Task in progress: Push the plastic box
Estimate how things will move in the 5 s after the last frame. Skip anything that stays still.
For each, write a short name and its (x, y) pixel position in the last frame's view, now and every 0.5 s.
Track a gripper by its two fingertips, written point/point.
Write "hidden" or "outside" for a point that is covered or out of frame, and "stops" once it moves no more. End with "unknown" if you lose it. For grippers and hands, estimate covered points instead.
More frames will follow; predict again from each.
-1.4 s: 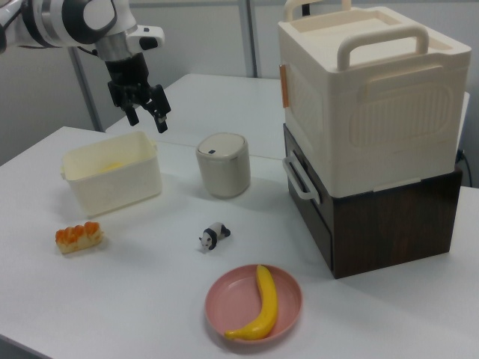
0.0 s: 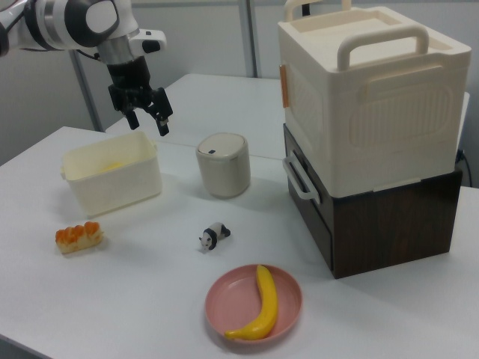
cream plastic box: (113, 173) (113, 173) (113, 173) (113, 173) (113, 173) (113, 173) (112, 171) (111, 168) (109, 166) stops
gripper: (164, 134)/(137, 129) (164, 134)/(137, 129) (161, 139)/(135, 134) (158, 141)/(129, 136) (142, 134)/(107, 136) (137, 165)/(102, 174) (129, 175)/(96, 185) (132, 173)/(101, 185) (123, 168)/(93, 180) (140, 148)/(108, 154) (156, 143)/(127, 140)

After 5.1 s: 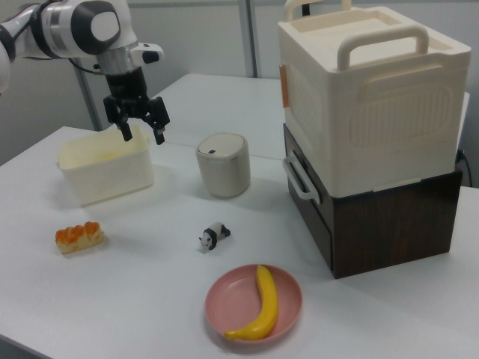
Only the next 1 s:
gripper: (160, 144)/(131, 141) (171, 141)/(142, 137) (171, 138)/(143, 133)

